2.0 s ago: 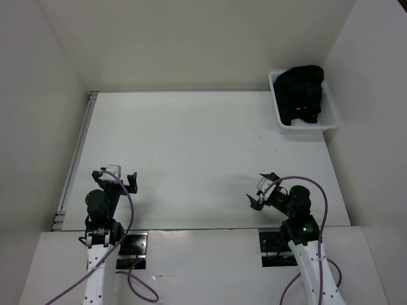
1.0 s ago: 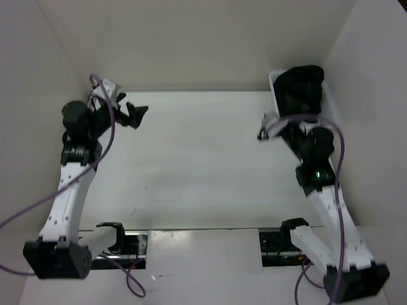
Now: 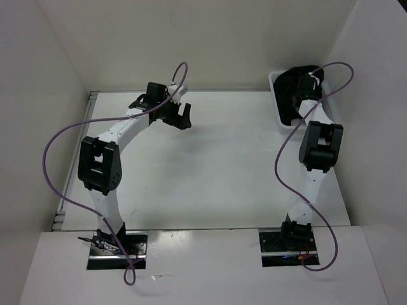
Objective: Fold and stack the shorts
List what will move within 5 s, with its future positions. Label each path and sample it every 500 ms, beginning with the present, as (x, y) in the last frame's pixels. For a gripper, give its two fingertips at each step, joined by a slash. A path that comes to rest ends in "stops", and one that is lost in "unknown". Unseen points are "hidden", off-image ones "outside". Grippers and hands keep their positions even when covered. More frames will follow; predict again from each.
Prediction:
black shorts: (299, 94) (299, 94) (296, 82) (259, 66) (187, 111) (181, 141) (181, 141) (181, 141) (177, 122) (166, 65) (189, 117)
robot's left gripper: (176, 119)/(191, 125) (176, 119)/(191, 126) (173, 115)/(189, 122) (160, 110)/(179, 118) (126, 127)/(147, 131) (123, 144)/(140, 146) (127, 144)/(143, 144) (139, 146)/(139, 146) (131, 124)/(131, 124) (99, 56)/(99, 56) (130, 159)/(139, 159)
robot's right gripper: (282, 101)/(294, 108) (287, 113)/(287, 113) (300, 69)/(300, 69) outside (214, 65)/(232, 59) (217, 104)/(232, 98) (209, 107)/(223, 103) (206, 109)/(212, 107) (210, 100)/(210, 100) (222, 24)/(222, 24) (226, 136)/(226, 136)

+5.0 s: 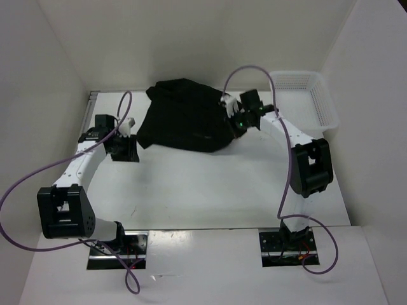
black shorts: (189, 117) (191, 128) (191, 129) (191, 128) (190, 121) (187, 138) (185, 146) (185, 146) (185, 146) (187, 146) (189, 155)
robot's left gripper: (130, 159)/(139, 159) (136, 140)/(146, 140) (146, 150)/(150, 150) (149, 147)/(149, 147) (126, 105)/(126, 105) (131, 183)/(131, 183) (124, 175)/(133, 175) (129, 182)/(138, 180) (131, 186)/(135, 186) (133, 184)/(133, 184) (132, 189)/(132, 189)
robot's right gripper: (226, 136)/(226, 136) (237, 157)/(237, 157) (238, 159)/(238, 159) (238, 151)/(238, 151) (235, 131)/(235, 131) (246, 178)/(251, 166) (237, 166)/(243, 153) (228, 169)/(234, 162) (230, 172)/(236, 167) (232, 159)/(232, 159) (235, 195)/(235, 195)

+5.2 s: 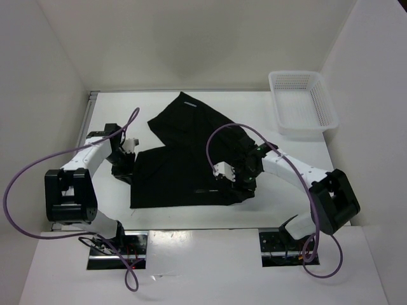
black shorts: (190, 159) (190, 159) (191, 161) (191, 164) (190, 165) (189, 165) (188, 165) (188, 163) (188, 163) (190, 148) (193, 143)
robot's left gripper: (131, 183)/(133, 183) (134, 149)/(142, 148) (145, 152)/(145, 152) (136, 155)/(136, 155) (135, 117)/(145, 117) (153, 131)/(155, 131) (139, 141)/(147, 141) (153, 96)/(164, 97) (166, 106)/(167, 106) (161, 84)/(161, 84) (149, 79)/(149, 79)
robot's right gripper: (241, 200)/(240, 189) (243, 165)/(245, 149) (223, 184)/(223, 184) (230, 198)/(230, 198) (209, 158)/(210, 149) (236, 136)/(242, 131) (236, 141)/(248, 133) (234, 139)/(243, 131) (234, 138)/(238, 134) (236, 119)/(236, 119) (236, 112)/(236, 112)

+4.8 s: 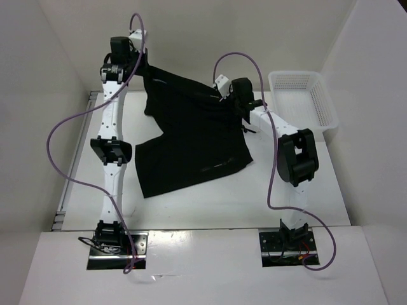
black shorts: (191, 135) (197, 154) (197, 163) (197, 168) stops
robot's left gripper: (150, 68)/(150, 68) (147, 114)/(147, 114) (145, 151)/(145, 151) (147, 180)/(147, 180) (141, 177)/(149, 180) (143, 144)/(152, 146) (153, 150)/(162, 151) (155, 148)/(155, 148) (150, 147)/(150, 147) (143, 130)/(152, 132) (153, 185)/(161, 189)
robot's right gripper: (234, 103)/(234, 103) (243, 129)/(243, 129) (243, 153)/(243, 153) (244, 169)/(244, 168) (250, 187)/(247, 165) (240, 179)/(240, 169) (236, 169)/(236, 164) (245, 184)/(245, 184) (245, 181)/(244, 179) (226, 149)/(231, 138) (240, 153)/(254, 143)

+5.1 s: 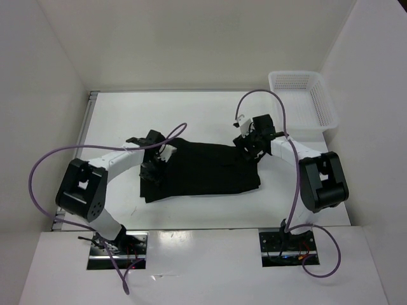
black shorts: (197, 169) (197, 152) (194, 136) (194, 134) (194, 134) (194, 133) (193, 133) stops
robot's left gripper: (152, 183)/(160, 187) (149, 162)/(158, 165) (145, 146)/(154, 149) (135, 150)/(145, 153) (142, 152)/(142, 152) (138, 151)/(138, 151) (139, 149)/(141, 150) (144, 129)/(149, 130) (137, 137)/(146, 139) (142, 139)/(151, 140) (146, 144)/(146, 144)
robot's right gripper: (241, 155)/(252, 146) (244, 140)/(245, 139) (235, 121)/(245, 112) (233, 155)/(236, 144) (240, 161)/(241, 154) (242, 153)/(242, 153) (241, 160)/(242, 154) (233, 154)/(240, 139) (241, 142)/(255, 143) (239, 150)/(247, 152) (241, 152)/(241, 152)

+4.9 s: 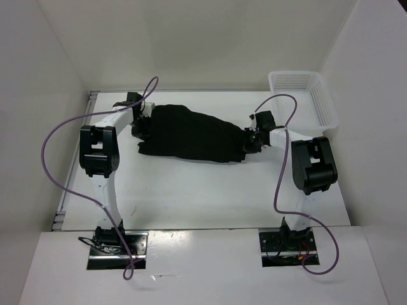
black shorts: (191, 135) (197, 140) (211, 139) (223, 131) (210, 134) (205, 136) (203, 136) (204, 136) (204, 136) (195, 137) (194, 138)
robot's left gripper: (148, 141)/(148, 141) (137, 151)/(144, 152) (155, 141)/(164, 143) (190, 136)/(192, 136) (194, 136)/(195, 137) (174, 137)/(181, 138) (151, 125)/(160, 126) (193, 135)/(203, 139) (197, 142)/(197, 142) (178, 139)/(178, 139) (167, 157)/(176, 158)
robot's right gripper: (240, 152)/(240, 152) (247, 145)/(247, 145) (259, 132)/(259, 132) (258, 111)/(258, 111) (210, 122)/(210, 122) (189, 137)/(194, 130) (188, 128)/(196, 118) (230, 135)/(240, 127) (228, 147)/(236, 141) (229, 151)/(229, 151) (223, 153)/(225, 151)

